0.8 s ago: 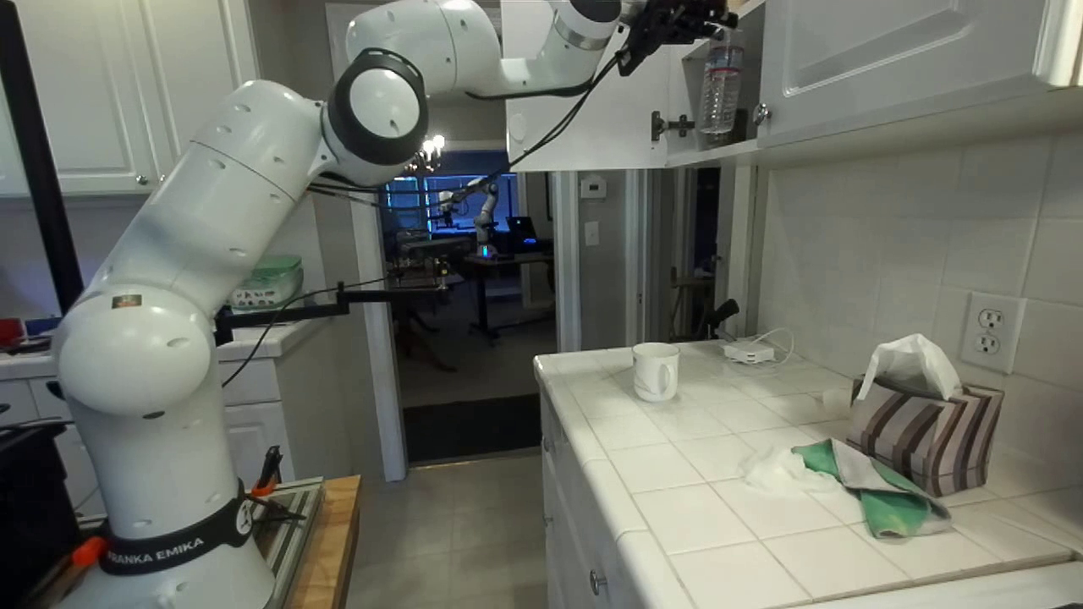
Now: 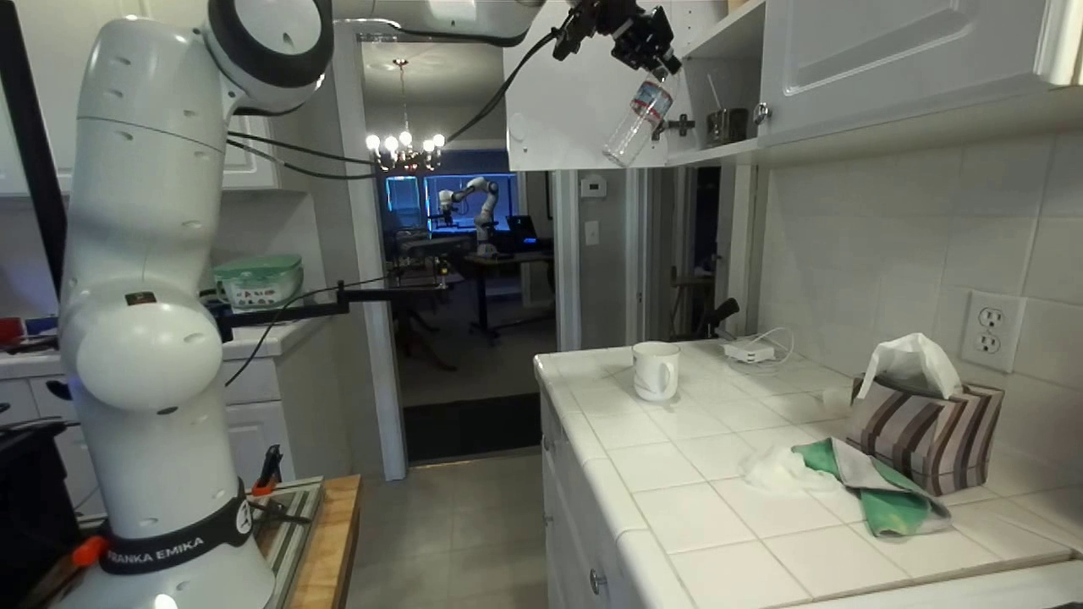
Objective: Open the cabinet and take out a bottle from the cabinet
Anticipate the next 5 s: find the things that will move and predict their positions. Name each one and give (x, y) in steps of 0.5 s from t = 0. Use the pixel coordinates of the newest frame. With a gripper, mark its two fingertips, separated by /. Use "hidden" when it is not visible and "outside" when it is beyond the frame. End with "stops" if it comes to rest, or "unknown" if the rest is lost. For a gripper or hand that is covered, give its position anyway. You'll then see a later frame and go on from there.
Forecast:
clear plastic water bottle: (636, 124) (608, 211) (595, 309) (637, 365) (663, 320) (671, 326) (693, 338) (727, 356) (735, 361) (744, 368) (782, 398)
gripper: (678, 67)/(667, 74) (655, 179)/(646, 182) (645, 289)/(640, 291) (719, 322)/(716, 333) (719, 249)/(724, 262) (712, 250)/(726, 260) (705, 253)/(730, 261) (726, 260)/(755, 269) (741, 274)/(769, 283) (723, 273)/(753, 279) (785, 325)/(810, 329)

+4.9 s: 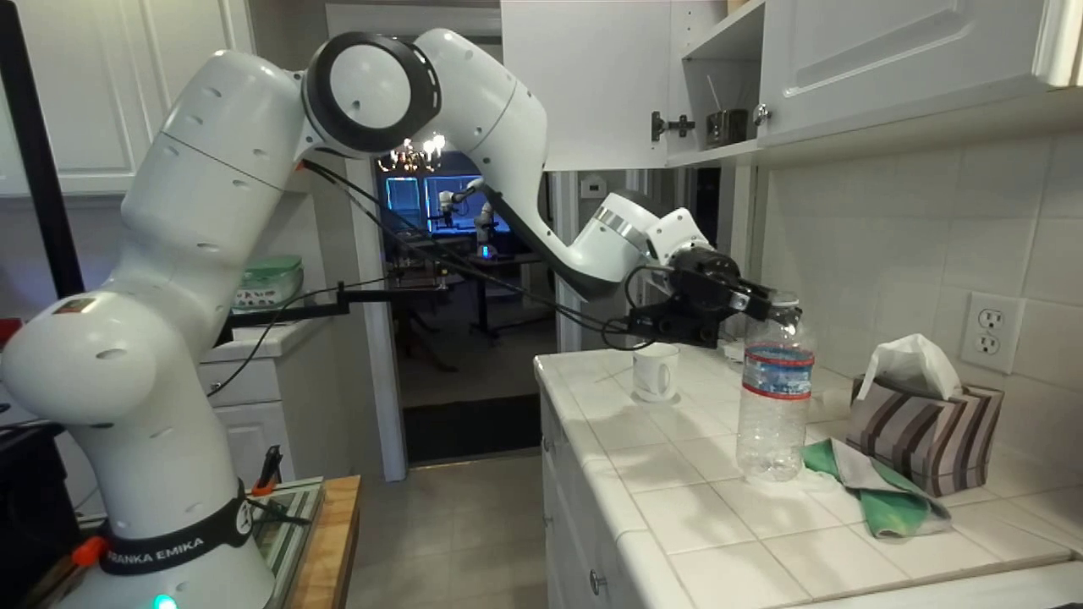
clear plastic water bottle: (775, 391) (801, 418) (828, 445) (832, 456) stops
gripper: (767, 310)/(793, 315) (821, 346)/(843, 351) (830, 369)/(852, 375) (833, 381)/(855, 387) (834, 375)/(855, 381) (831, 377)/(852, 382) (822, 378)/(859, 387) (799, 356)/(858, 371) (759, 301)/(802, 316) (735, 238)/(765, 284) (708, 185)/(722, 256)

